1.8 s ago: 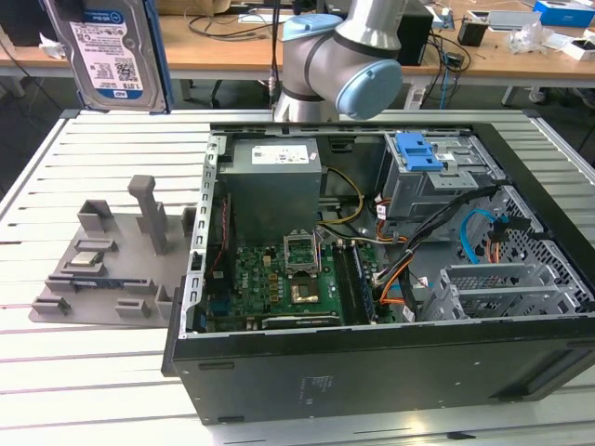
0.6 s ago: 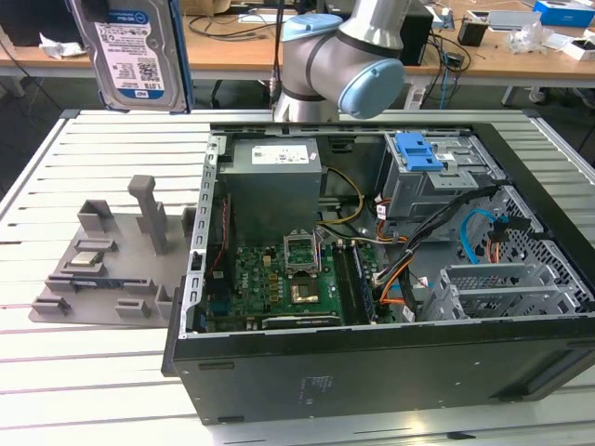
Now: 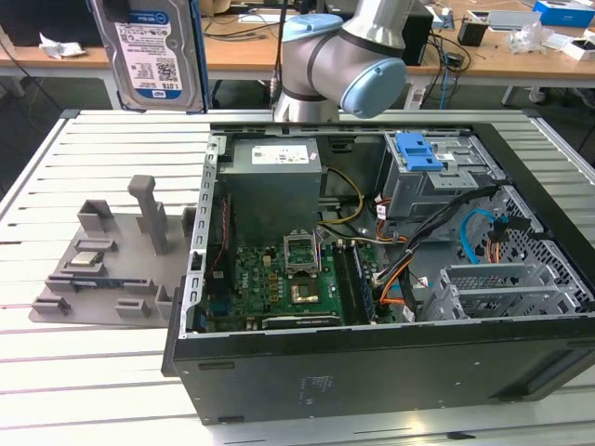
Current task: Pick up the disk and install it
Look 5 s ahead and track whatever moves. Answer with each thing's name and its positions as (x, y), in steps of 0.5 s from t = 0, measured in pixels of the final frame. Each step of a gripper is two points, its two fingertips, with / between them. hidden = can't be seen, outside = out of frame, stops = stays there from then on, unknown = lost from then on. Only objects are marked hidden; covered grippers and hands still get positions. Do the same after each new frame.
hard disk in blue caddy: (151, 47) (160, 47) (170, 47) (179, 47) (191, 48) (203, 48) (214, 48) (225, 48) (234, 48) (246, 48) (258, 48)
gripper: (127, 10)/(118, 19) (140, 10)/(131, 19) (150, 10)/(141, 19) (160, 10)/(152, 19) (170, 11)/(162, 19) (183, 11)/(176, 20) (195, 11)/(189, 20) (206, 11)/(200, 20) (217, 11)/(212, 20) (227, 12)/(223, 20) (240, 12)/(236, 21)

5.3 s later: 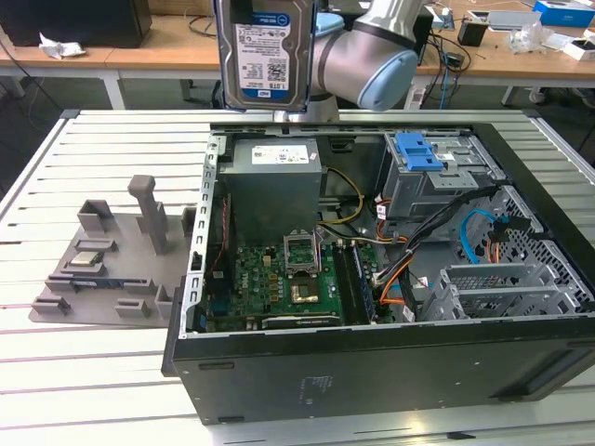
hard disk in blue caddy: (265, 48) (277, 48) (289, 49) (301, 49) (312, 49) (321, 49) (330, 49) (339, 49) (345, 49) stops
gripper: (247, 12)/(244, 21) (260, 12)/(257, 21) (272, 12)/(269, 21) (281, 13)/(279, 21) (292, 13)/(291, 22) (303, 13)/(302, 22) (312, 13)/(311, 22) (320, 14)/(320, 22) (327, 14)/(328, 22) stops

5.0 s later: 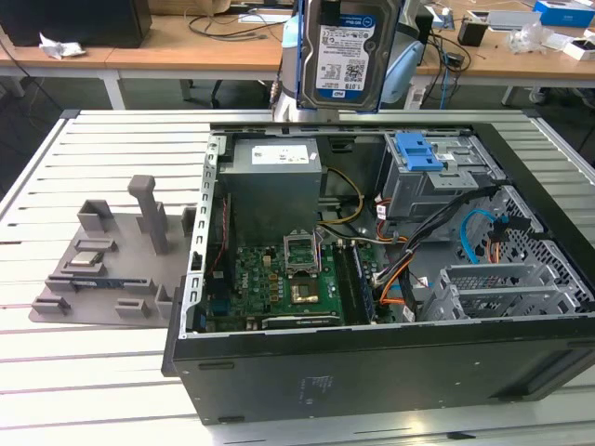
hard disk in blue caddy: (347, 49) (347, 52) (348, 58) (349, 60) (350, 64) (351, 67) (352, 70) (353, 72) (355, 73) stops
gripper: (328, 14)/(328, 22) (328, 17)/(328, 26) (328, 22)/(329, 31) (329, 25)/(330, 35) (330, 28)/(331, 38) (331, 31)/(332, 41) (332, 33)/(333, 43) (333, 36)/(334, 46) (334, 38)/(334, 48) stops

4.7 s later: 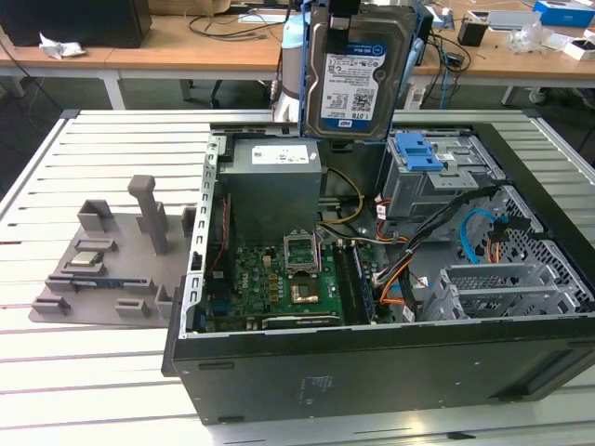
hard disk in blue caddy: (356, 76) (357, 77) (358, 79) (359, 82) (360, 85) (361, 87) (362, 89) (363, 92) (364, 94) (365, 96) (366, 98)
gripper: (334, 40)/(335, 50) (335, 41)/(335, 52) (335, 43)/(336, 54) (336, 45)/(337, 56) (337, 47)/(338, 59) (338, 51)/(339, 62) (339, 52)/(340, 64) (339, 54)/(340, 66) (340, 56)/(341, 69) (341, 58)/(342, 71) (342, 61)/(343, 74)

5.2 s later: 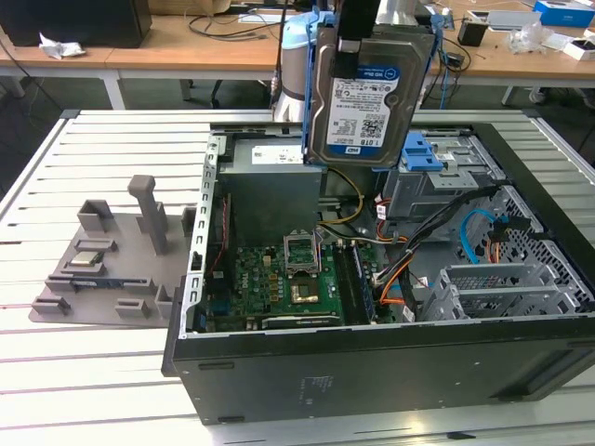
hard disk in blue caddy: (366, 99) (367, 102) (369, 105) (370, 108) (371, 111) (372, 113) (373, 116) (374, 119) (376, 121) (377, 124) (378, 128)
gripper: (342, 62)/(343, 75) (343, 64)/(344, 78) (344, 67)/(345, 80) (345, 69)/(346, 83) (346, 72)/(347, 86) (347, 75)/(348, 89) (347, 77)/(349, 92) (348, 79)/(350, 94) (349, 81)/(351, 96) (350, 84)/(352, 100) (351, 87)/(353, 103)

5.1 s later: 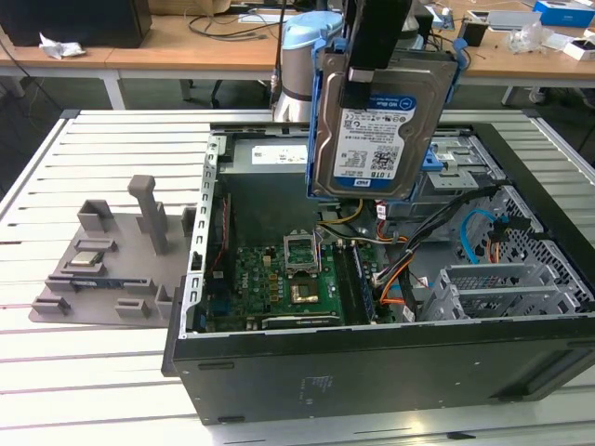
hard disk in blue caddy: (378, 128) (380, 131) (381, 136) (384, 143) (387, 150) (391, 158) (394, 166) (398, 175) (408, 176) (417, 178) (427, 180)
gripper: (351, 87)/(353, 104) (352, 91)/(354, 108) (354, 95)/(356, 112) (356, 102)/(359, 120) (359, 109)/(361, 128) (362, 117)/(364, 137) (365, 126)/(368, 147) (365, 130)/(370, 152) (364, 131)/(372, 154) (365, 131)/(374, 154) (382, 132)/(392, 154)

